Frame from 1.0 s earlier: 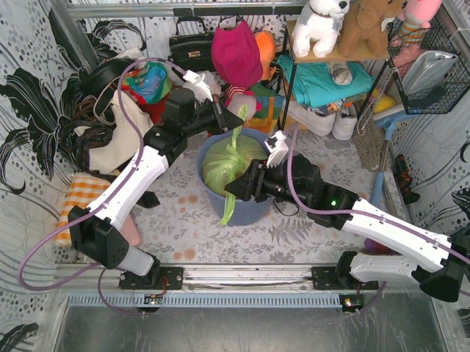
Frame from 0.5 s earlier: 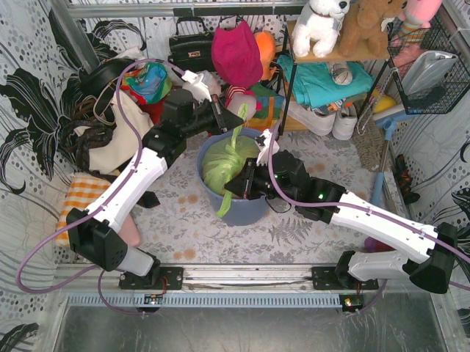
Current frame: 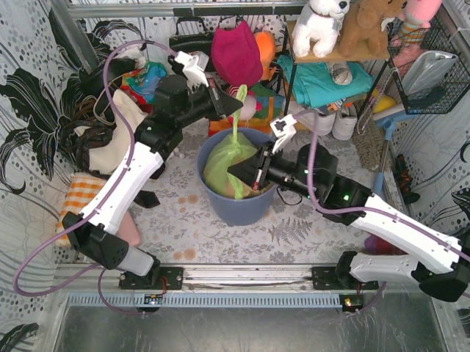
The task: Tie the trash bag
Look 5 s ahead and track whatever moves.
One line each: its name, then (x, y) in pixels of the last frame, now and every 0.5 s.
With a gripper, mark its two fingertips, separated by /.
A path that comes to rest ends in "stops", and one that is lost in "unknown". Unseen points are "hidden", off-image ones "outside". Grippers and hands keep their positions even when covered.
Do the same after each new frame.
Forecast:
robot's left gripper: (239, 101)/(239, 101) (238, 122)/(238, 122) (237, 122)/(237, 122) (238, 122)/(238, 122) (238, 105)/(238, 105) (234, 117)/(234, 117) (234, 108)/(234, 108) (234, 125)/(234, 125) (233, 124)/(233, 124) (234, 104)/(234, 104) (235, 116)/(235, 116)
robot's right gripper: (227, 168)/(227, 168) (235, 194)/(235, 194) (229, 208)/(237, 174) (218, 190)/(218, 176) (220, 175)/(220, 175) (230, 207)/(230, 207) (235, 202)/(236, 198) (230, 212)/(231, 177) (216, 181)/(216, 181) (228, 190)/(228, 190) (228, 195)/(228, 195)

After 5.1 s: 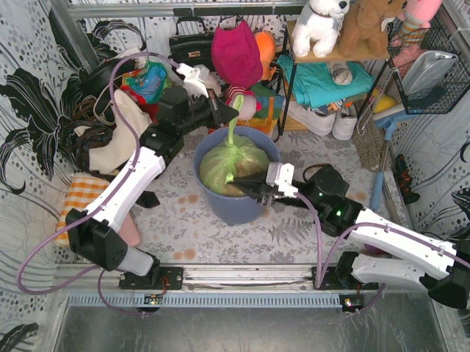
robot's left gripper: (237, 111)/(237, 111) (241, 108)/(241, 108) (231, 99)/(237, 105) (175, 94)/(195, 95) (141, 162)/(166, 151) (136, 190)/(160, 178) (140, 176)/(164, 168) (149, 166)/(173, 163) stops
robot's right gripper: (225, 181)/(225, 181) (214, 140)/(214, 140) (222, 141)/(236, 121) (267, 115)/(295, 98) (314, 157)/(342, 149) (333, 183)/(359, 184) (327, 174)/(352, 175) (324, 169)/(349, 169) stops

